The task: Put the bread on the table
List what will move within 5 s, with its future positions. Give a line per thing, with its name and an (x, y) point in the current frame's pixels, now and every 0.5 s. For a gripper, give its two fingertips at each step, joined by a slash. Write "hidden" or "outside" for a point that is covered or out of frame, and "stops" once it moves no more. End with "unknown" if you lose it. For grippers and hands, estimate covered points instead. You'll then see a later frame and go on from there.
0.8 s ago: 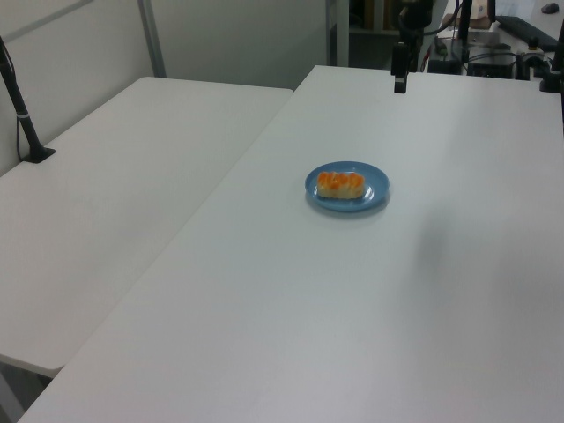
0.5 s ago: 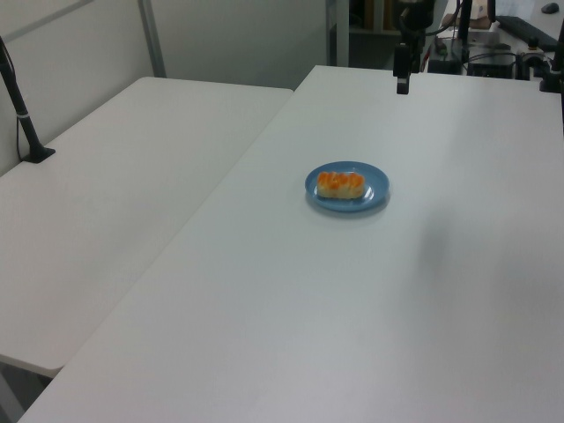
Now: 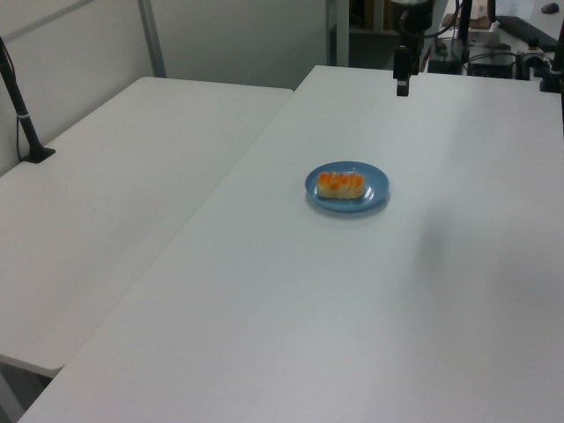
orange and yellow bread: (340, 185) (340, 185) (340, 185) (340, 185) (340, 185) (338, 177) (365, 168) (416, 172) (428, 199) stops
gripper: (413, 76)/(403, 96) (385, 103)/(377, 123) (362, 153)/(355, 173) (352, 157)/(345, 178) (348, 175)/(342, 193) (344, 181)/(341, 190) (362, 161)/(360, 169) (429, 175)/(429, 184) (431, 195)/(431, 209) (425, 182)/(423, 208) (411, 120)/(403, 144)

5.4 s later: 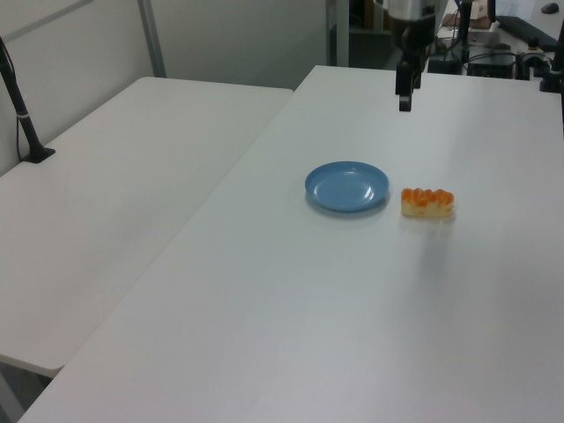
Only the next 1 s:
gripper: (415, 89)/(406, 111) (416, 75)/(406, 96) (416, 75)/(406, 95)

